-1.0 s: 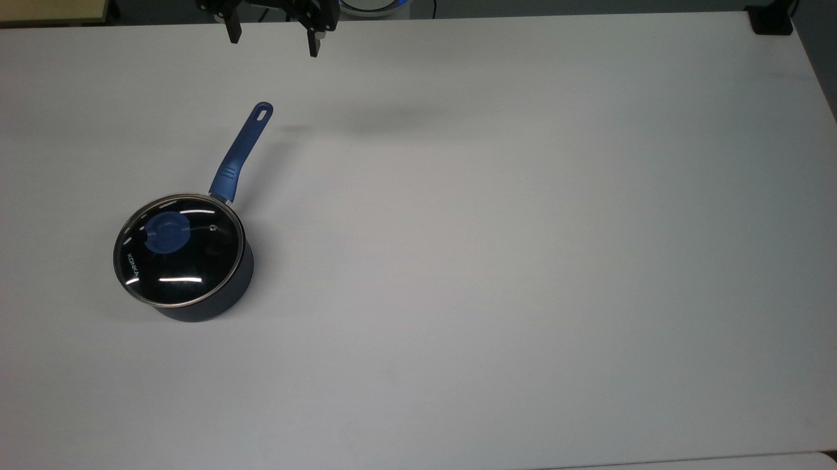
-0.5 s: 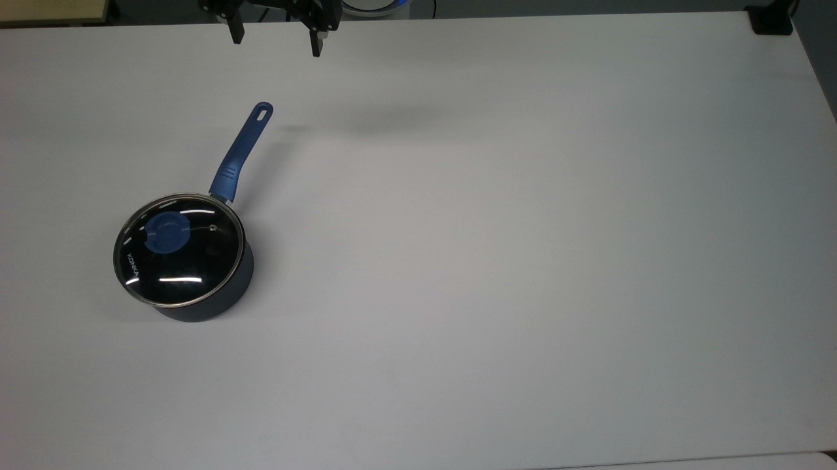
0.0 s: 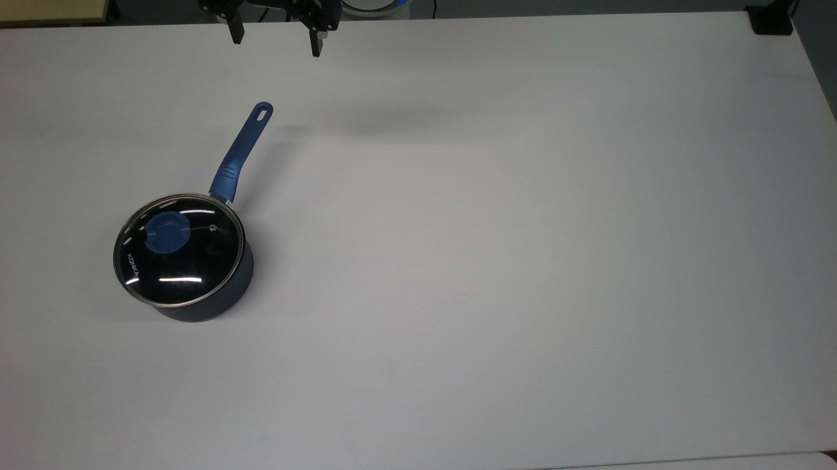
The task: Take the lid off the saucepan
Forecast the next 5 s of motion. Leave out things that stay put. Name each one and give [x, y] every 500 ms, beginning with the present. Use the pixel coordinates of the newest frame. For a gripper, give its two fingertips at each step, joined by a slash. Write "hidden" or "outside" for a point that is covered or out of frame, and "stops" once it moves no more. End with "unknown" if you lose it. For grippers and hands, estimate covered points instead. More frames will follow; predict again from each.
glass lid with blue knob: [178, 249] [178, 249] [178, 249] [178, 249] [178, 249] [178, 249] [178, 249] [178, 250] [177, 250] [173, 247] [158, 181]
gripper: [243, 42]/[314, 52] [238, 42]/[308, 52] [200, 53]/[269, 67] [139, 136]/[192, 162] [141, 174]/[163, 215] [158, 201]/[152, 245] [164, 222]/[157, 263] [169, 229]/[162, 269] [171, 238]/[166, 270] [166, 240]/[166, 268] [152, 178]/[166, 205]

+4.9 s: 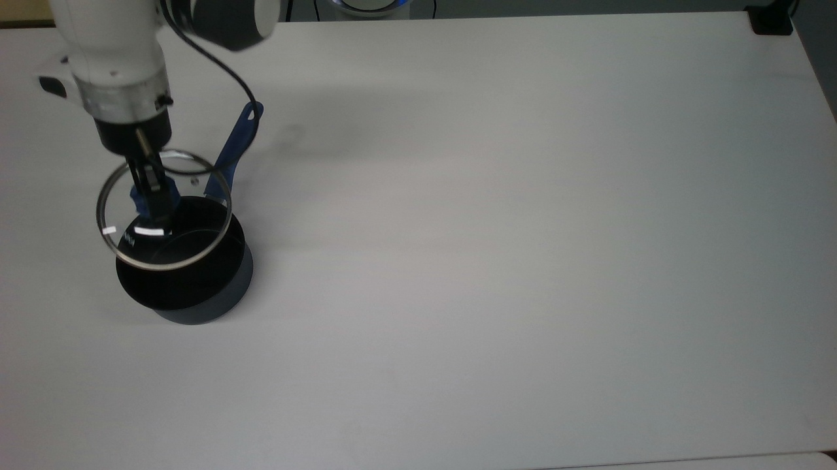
glass lid with blue knob: [163, 209] [143, 112] [164, 103] [191, 99] [251, 99] [338, 107] [387, 136] [388, 158] [382, 163] stops
gripper: [154, 202]/[163, 231] [135, 114]/[159, 132] [148, 87]/[177, 96] [184, 107]/[212, 114] [244, 97]/[276, 99] [347, 105]/[381, 109] [391, 140]/[424, 148] [389, 157]/[422, 165] [358, 161]/[409, 173] [342, 147]/[398, 163] [288, 76]/[352, 101]

